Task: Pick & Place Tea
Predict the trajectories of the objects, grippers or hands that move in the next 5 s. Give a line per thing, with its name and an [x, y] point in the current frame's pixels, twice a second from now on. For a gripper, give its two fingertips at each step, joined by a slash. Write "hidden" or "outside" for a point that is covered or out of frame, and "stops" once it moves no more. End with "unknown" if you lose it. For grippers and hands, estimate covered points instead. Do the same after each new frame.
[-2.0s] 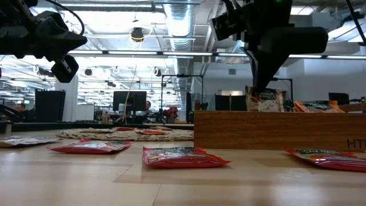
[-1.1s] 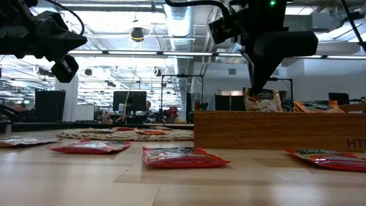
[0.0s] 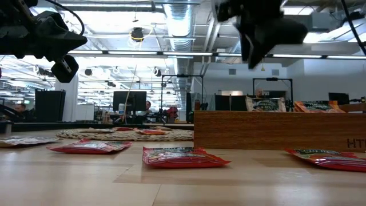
beige tea packet: hidden hidden hidden hidden hidden hidden hidden hidden [248, 80] [252, 53] [262, 76]
robot's left gripper: [86, 39]/[86, 39] [86, 39]/[86, 39] [91, 43]/[91, 43] stops
robot's right gripper: [251, 68]/[245, 62] [248, 78]/[244, 75] [247, 103]/[243, 102] [253, 122]/[249, 122] [248, 128]/[246, 127] [257, 136]/[255, 134] [257, 135]/[256, 135] [255, 123]/[255, 123] [247, 75]/[247, 75] [260, 55]/[260, 55] [263, 72]/[263, 71]

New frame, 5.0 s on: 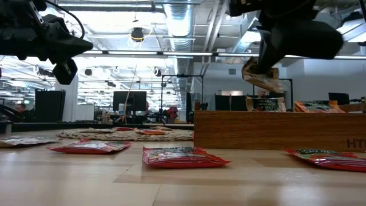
beige tea packet: [262, 76] [276, 78] [279, 94] [274, 96] [272, 98] [270, 102] [270, 111] [271, 117] stops
robot's left gripper: [92, 46]/[92, 46] [92, 45]/[92, 45] [92, 45]/[92, 45] [92, 46]/[92, 46] [92, 46]/[92, 46] [92, 46]/[92, 46] [92, 46]/[92, 46] [92, 46]/[92, 46] [93, 36]/[93, 36] [105, 18]/[105, 18] [156, 31]/[156, 31]
robot's right gripper: [263, 72]/[263, 71] [275, 74]/[275, 74] [278, 86]/[278, 86] [271, 88]/[271, 88] [272, 89]/[272, 89] [271, 92]/[269, 87] [263, 76]/[261, 71] [254, 63]/[253, 58] [258, 36]/[259, 33] [288, 50]/[291, 50] [293, 50]/[296, 52]

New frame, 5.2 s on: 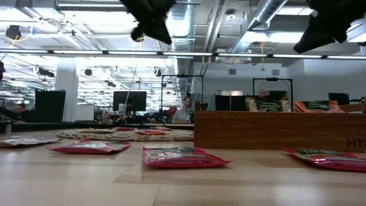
robot's left gripper: [172, 44]/[172, 44] [177, 81]/[177, 81] [176, 105]/[176, 105] [168, 109]/[170, 108] [163, 112]/[168, 111] [158, 122]/[164, 121] [151, 129]/[157, 130] [153, 130]/[155, 130] [153, 129]/[154, 129] [154, 124]/[160, 125] [153, 132]/[158, 133]

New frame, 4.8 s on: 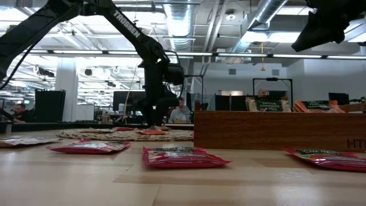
beige tea packet: [160, 128] [159, 125] [158, 121] [172, 97] [195, 62] [212, 45] [213, 45] [210, 46] [209, 48] [208, 51] [216, 51]
robot's left gripper: [152, 132]/[157, 132] [153, 133]/[156, 133] [155, 131]/[155, 131] [160, 104]/[160, 104] [198, 61]/[198, 61] [210, 44]/[210, 44] [210, 42]/[210, 42] [206, 46]/[206, 46] [206, 46]/[206, 46] [206, 46]/[206, 46] [191, 51]/[194, 53]
robot's right gripper: [293, 48]/[295, 51] [292, 48]/[295, 51] [292, 48]/[295, 51] [290, 45]/[293, 48] [253, 23]/[255, 30] [228, 33]/[233, 45] [213, 34]/[218, 46] [211, 40]/[214, 45] [212, 41]/[212, 41] [212, 42]/[212, 42] [216, 44]/[216, 44]

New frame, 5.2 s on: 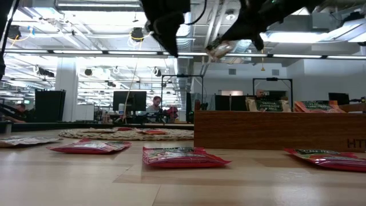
beige tea packet: [221, 49] [244, 58] [268, 66] [276, 79] [274, 93] [267, 100] [268, 106] [269, 115] [270, 119] stops
robot's left gripper: [175, 56]/[178, 57] [166, 61]/[170, 61] [166, 61]/[171, 60] [172, 59]/[178, 56] [173, 59]/[178, 56] [173, 59]/[178, 56] [173, 59]/[178, 56] [173, 59]/[178, 56] [172, 59]/[176, 57] [160, 73]/[164, 72] [128, 88]/[132, 89]
robot's right gripper: [222, 38]/[222, 38] [248, 39]/[248, 39] [274, 44]/[274, 44] [284, 67]/[284, 67] [280, 76]/[280, 76] [271, 86]/[271, 86] [271, 86]/[271, 86] [268, 77]/[274, 85] [253, 18]/[256, 23] [256, 35]/[260, 38] [265, 56]/[268, 57]

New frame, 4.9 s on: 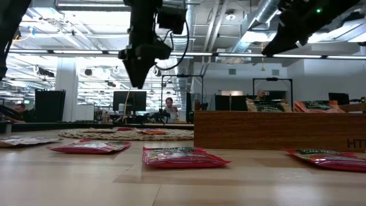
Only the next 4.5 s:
beige tea packet: [97, 131] [97, 131] [97, 131] [97, 131] [98, 128] [101, 123] [104, 118] [135, 80] [174, 53] [193, 48]
robot's left gripper: [135, 88]/[139, 89] [104, 100]/[108, 101] [100, 115]/[102, 117] [98, 123]/[100, 125] [96, 131]/[97, 133] [95, 131]/[96, 132] [99, 122]/[99, 122] [121, 83]/[121, 83] [174, 45]/[174, 45] [192, 46]/[192, 46]
robot's right gripper: [263, 54]/[266, 55] [266, 55]/[269, 56] [266, 54]/[269, 56] [266, 54]/[269, 56] [266, 54]/[269, 56] [266, 54]/[269, 56] [266, 53]/[268, 55] [257, 40]/[259, 45] [230, 18]/[230, 30] [212, 27]/[214, 39]

